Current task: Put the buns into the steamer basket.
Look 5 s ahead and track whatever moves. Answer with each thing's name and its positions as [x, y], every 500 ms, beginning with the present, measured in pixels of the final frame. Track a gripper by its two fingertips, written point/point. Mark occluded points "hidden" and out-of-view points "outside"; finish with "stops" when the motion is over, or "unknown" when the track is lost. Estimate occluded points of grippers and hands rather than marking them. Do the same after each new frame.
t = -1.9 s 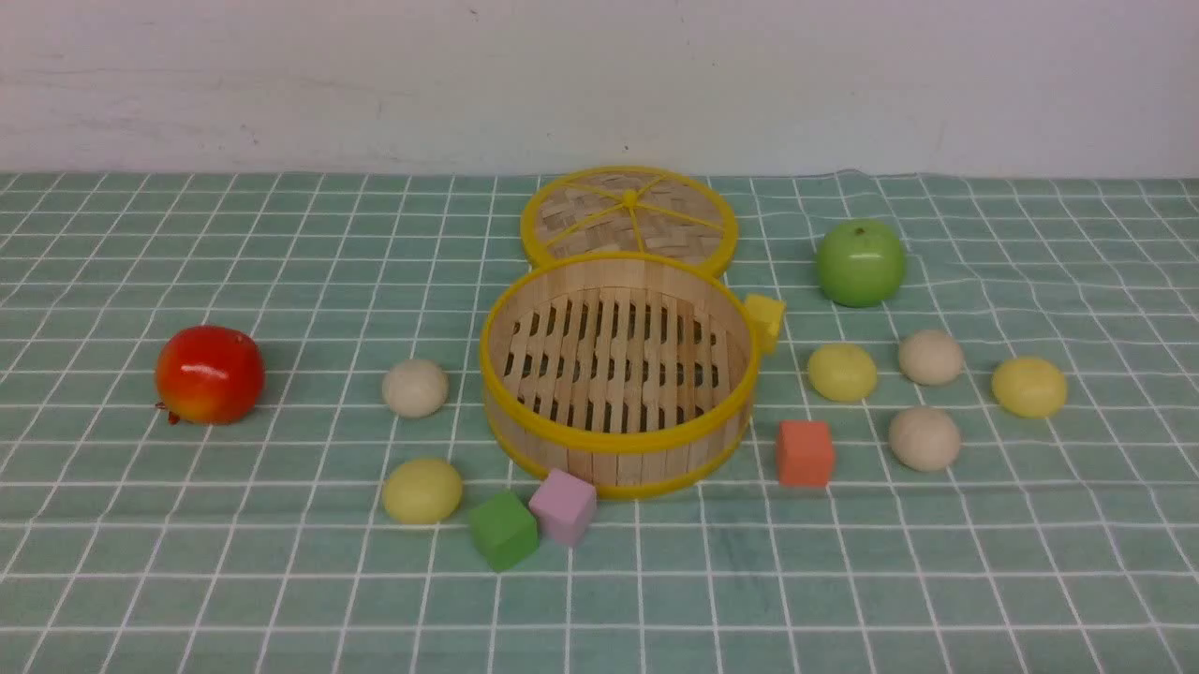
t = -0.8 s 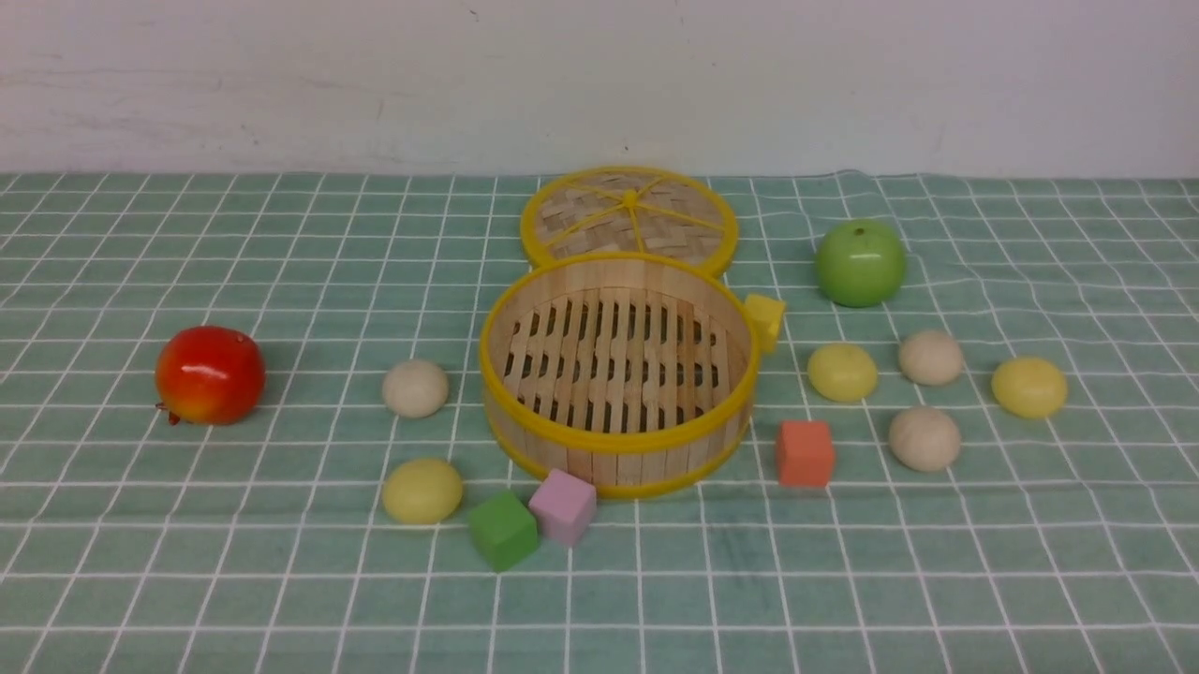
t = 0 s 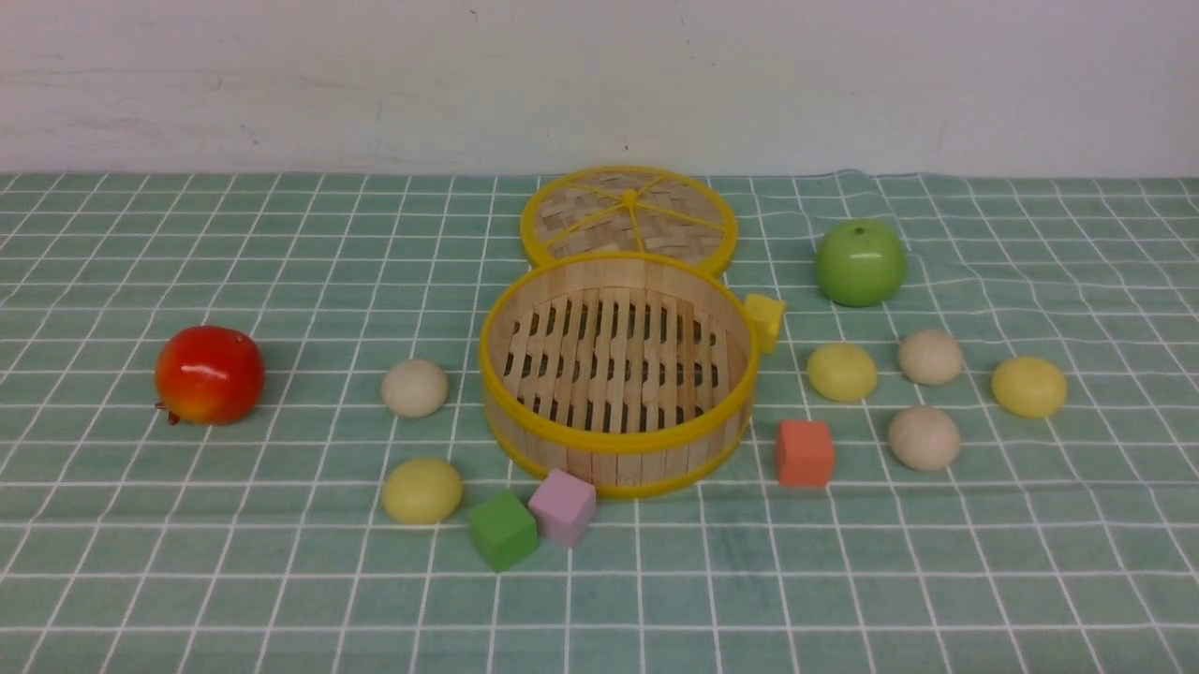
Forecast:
yellow bun: [422, 491] [422, 491] [422, 491] [422, 491] [422, 491] [422, 491] [423, 481] [433, 431] [442, 381] [573, 313] [596, 404]
robot's left gripper: outside outside outside [110, 433]/[152, 412] [280, 452]/[321, 439] [404, 401]/[442, 402] [409, 453]/[445, 456] [429, 472]/[435, 473] [438, 393]/[438, 393] [582, 274]/[582, 274] [614, 381]/[614, 381]

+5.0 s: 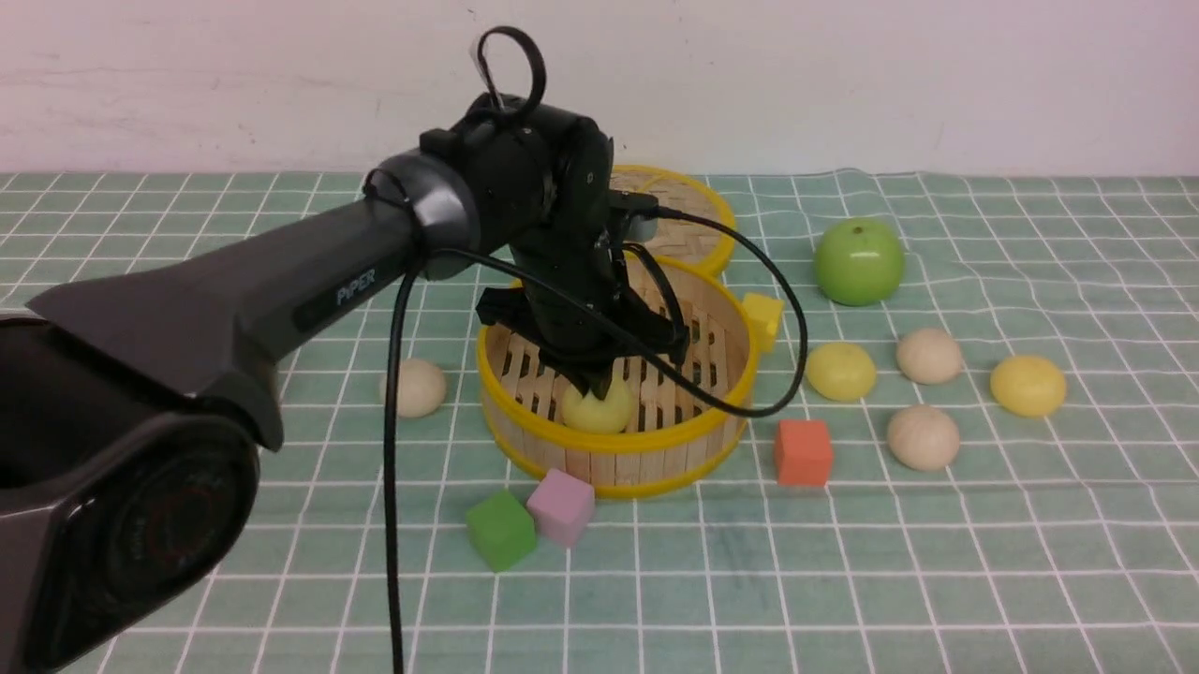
white bun: [414, 388] [414, 388] [414, 388] [414, 388] [413, 389] [414, 345] [487, 315] [529, 326] [522, 346] stops
robot's left gripper: [614, 381]/[614, 381] [584, 377]/[623, 381] [366, 274]/[410, 271] [384, 349]/[415, 348] [402, 366]/[433, 364] [417, 361]/[417, 361] [498, 217]/[498, 217] [541, 314]/[543, 314] [510, 323]/[548, 320] [379, 194]/[430, 191] outside

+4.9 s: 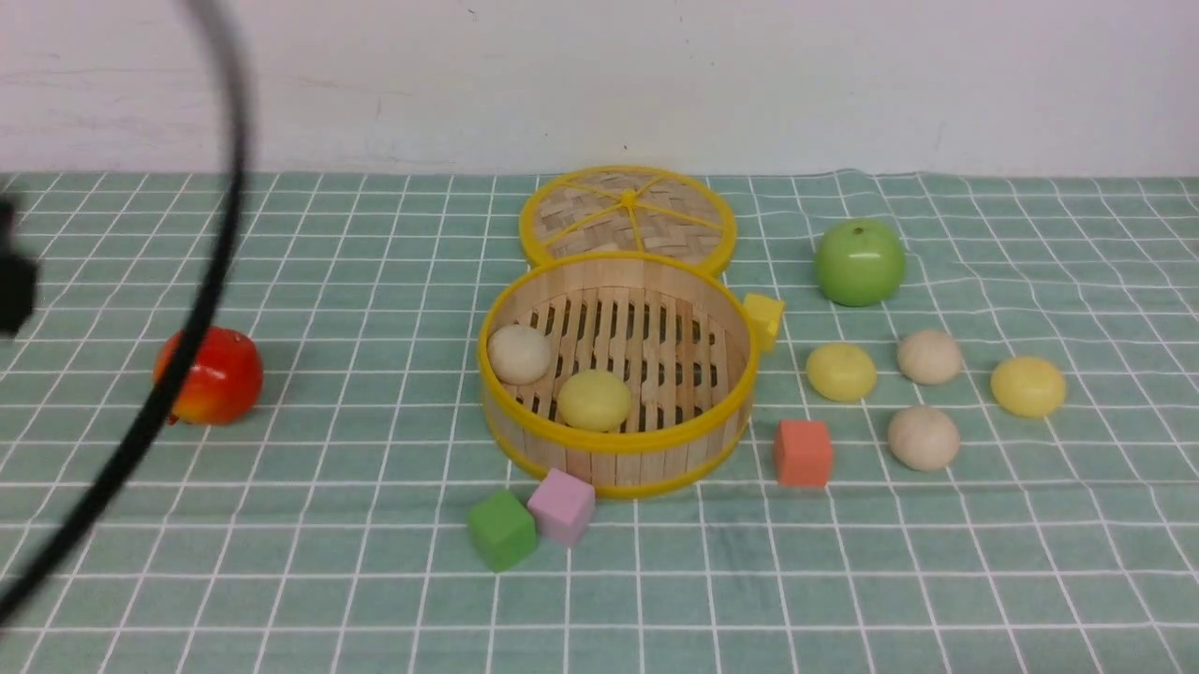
robot's left gripper: [42, 237]/[54, 236] outside outside outside outside outside stops

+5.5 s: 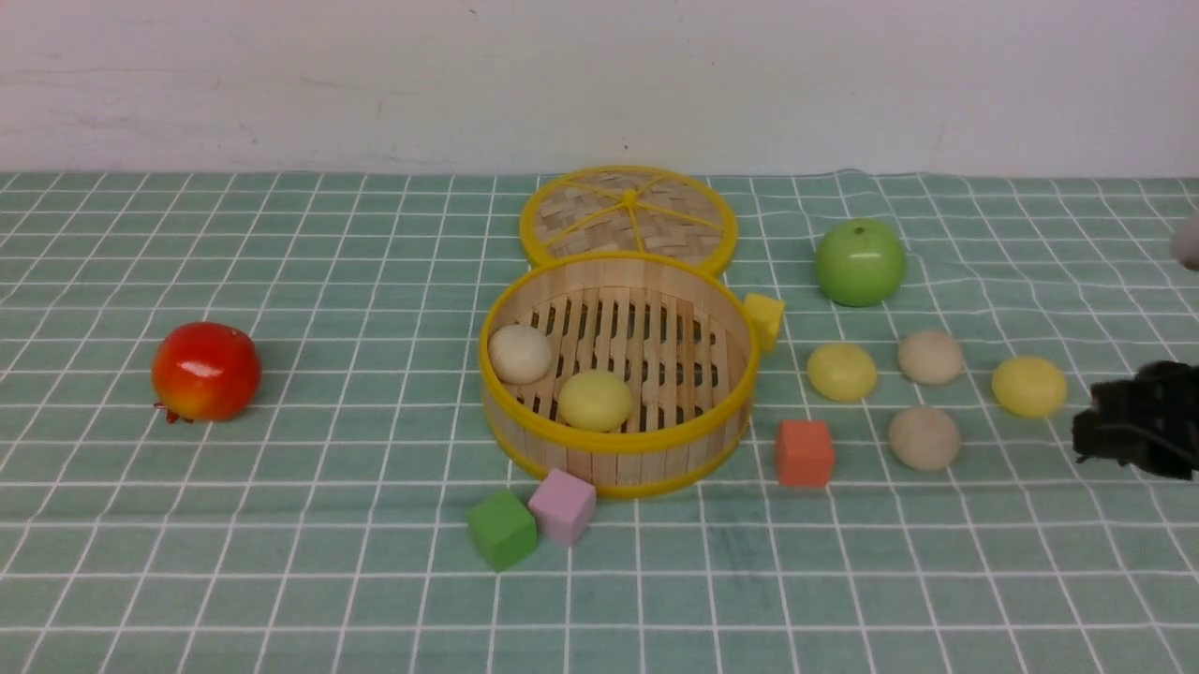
white bun: [924, 438] [924, 438] [924, 438] [924, 438] [924, 438] [924, 438] [924, 438] [924, 438] [925, 444] [839, 351] [746, 361]
robot's right gripper: [1090, 436]/[1132, 442] [903, 401]/[937, 401] [909, 408]/[943, 408] [909, 403]/[942, 402] [910, 404]/[944, 403] [912, 407]/[945, 406] [911, 406]/[945, 405] [909, 401]/[943, 402] [918, 429]/[931, 429] [872, 342]/[875, 342] [671, 331]/[674, 331]

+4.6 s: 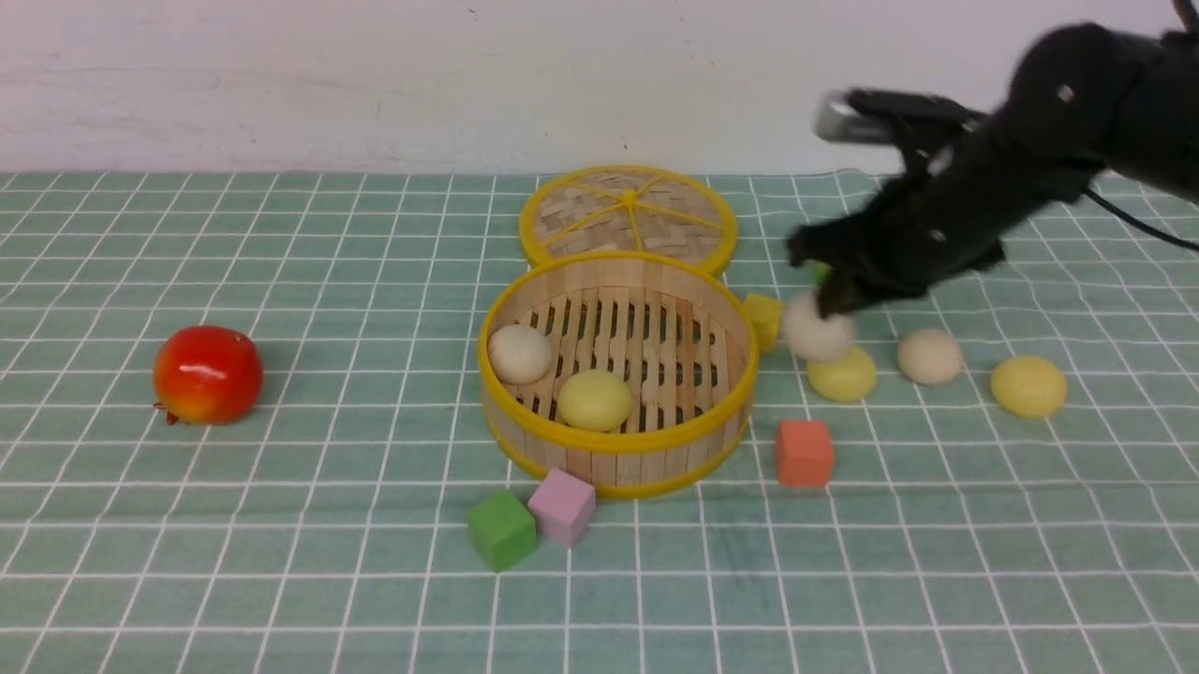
white bun: [817, 328] [728, 370] [674, 391] stops
yellow bun: [1029, 386] [1029, 386] [1029, 386] [1029, 386] [1029, 386] [1029, 386] [1029, 386] [1029, 386] [1002, 372] [937, 338] [871, 304]
robot's right gripper: [822, 302]/[825, 303] [669, 351]/[671, 351] [665, 375]/[680, 373] [752, 267]/[814, 262] [901, 329]/[970, 324] [971, 358]/[1040, 366] [1017, 314]/[1087, 316] [1031, 352]/[1064, 352] [1022, 357]/[1062, 359] [1020, 375]/[1036, 376] [985, 310]/[987, 310]

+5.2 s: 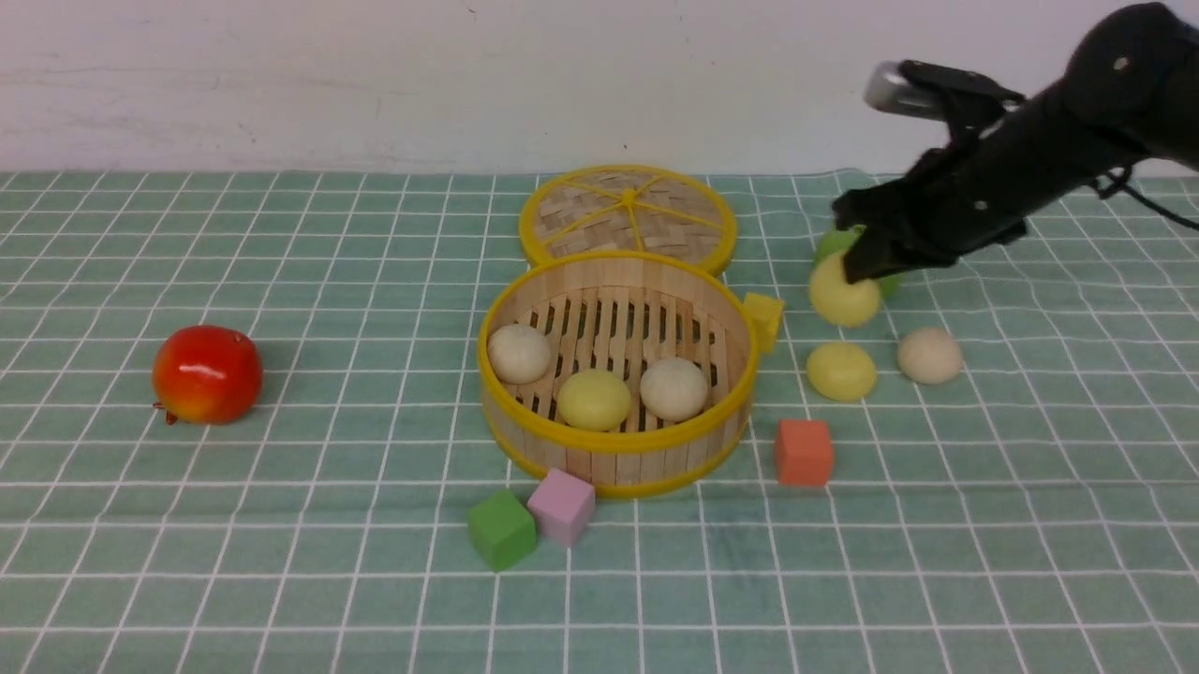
yellow bun: [845, 290] [734, 303] [710, 331] [704, 340] stops
white bun: [929, 356] [929, 356] [929, 356] [929, 356] [929, 356] [929, 356] [931, 356] [832, 320] [625, 265] [594, 333] [592, 348]
robot's right gripper: [860, 268]/[862, 269] [712, 278]/[714, 278] [705, 320]/[714, 319] [734, 249]/[790, 253] [915, 302]/[958, 296] [919, 334]/[951, 333] [918, 346]/[942, 344] [907, 289]/[909, 289] [610, 248]/[613, 248] [585, 315]/[598, 311] [642, 295]/[690, 281]

